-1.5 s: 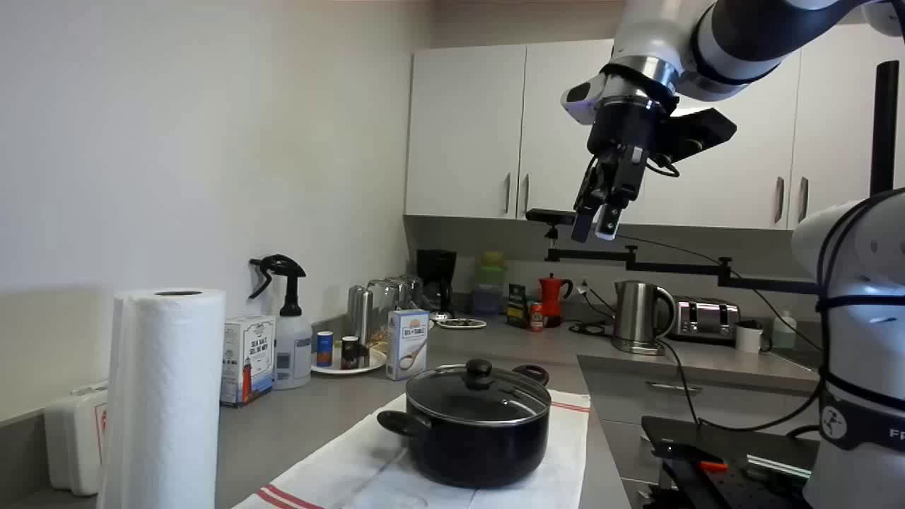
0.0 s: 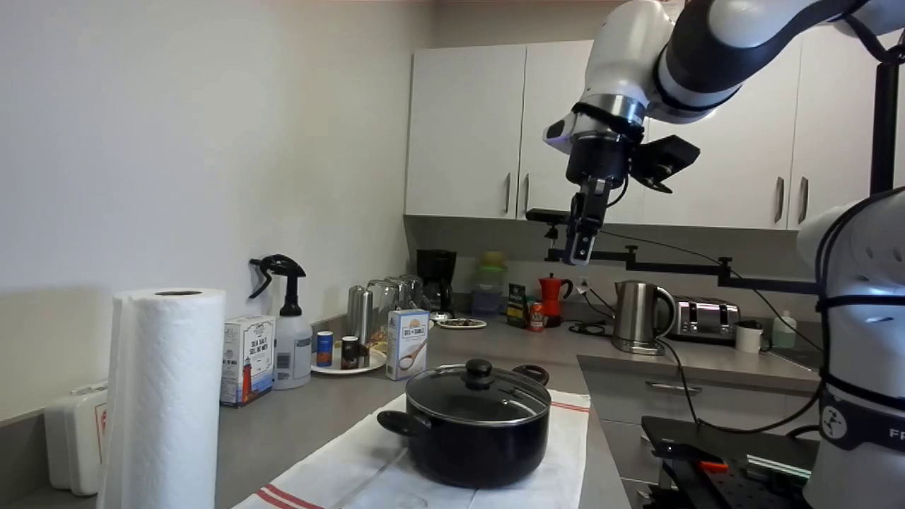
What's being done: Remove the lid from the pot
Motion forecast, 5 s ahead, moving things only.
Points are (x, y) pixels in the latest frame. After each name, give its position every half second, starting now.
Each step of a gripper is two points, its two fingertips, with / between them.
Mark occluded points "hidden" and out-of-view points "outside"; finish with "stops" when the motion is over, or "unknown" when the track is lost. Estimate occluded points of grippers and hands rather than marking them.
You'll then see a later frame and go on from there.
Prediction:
glass pot lid with black knob: (478, 393) (478, 393) (478, 393) (478, 393) (478, 393) (478, 393) (478, 393) (478, 392) (478, 380) (478, 368) (479, 362)
gripper: (567, 264)/(575, 265) (542, 282)/(535, 285) (521, 303)/(505, 308) (514, 324)/(493, 332) (512, 339)/(491, 348) (503, 349)/(481, 360) (496, 357)/(473, 369) (490, 363)/(470, 374) (485, 368)/(472, 374) (484, 360)/(471, 366) (487, 331)/(475, 337)

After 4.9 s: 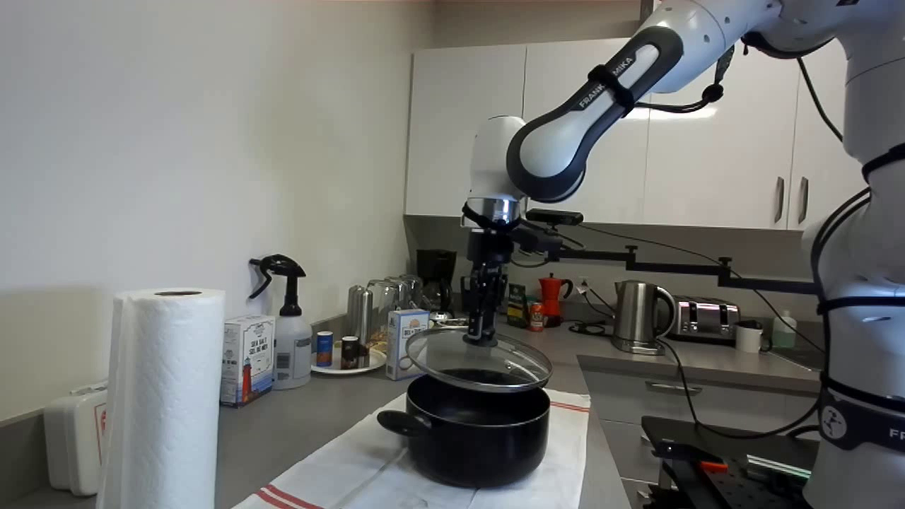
glass pot lid with black knob: (478, 358) (487, 390) (482, 428) (472, 469) (462, 508) (447, 508) stops
gripper: (486, 332)/(474, 338) (491, 349)/(483, 359) (500, 394)/(500, 415) (505, 459)/(511, 492) (467, 496)/outside (452, 507)/outside outside (445, 504)/outside outside outside (446, 487)/outside

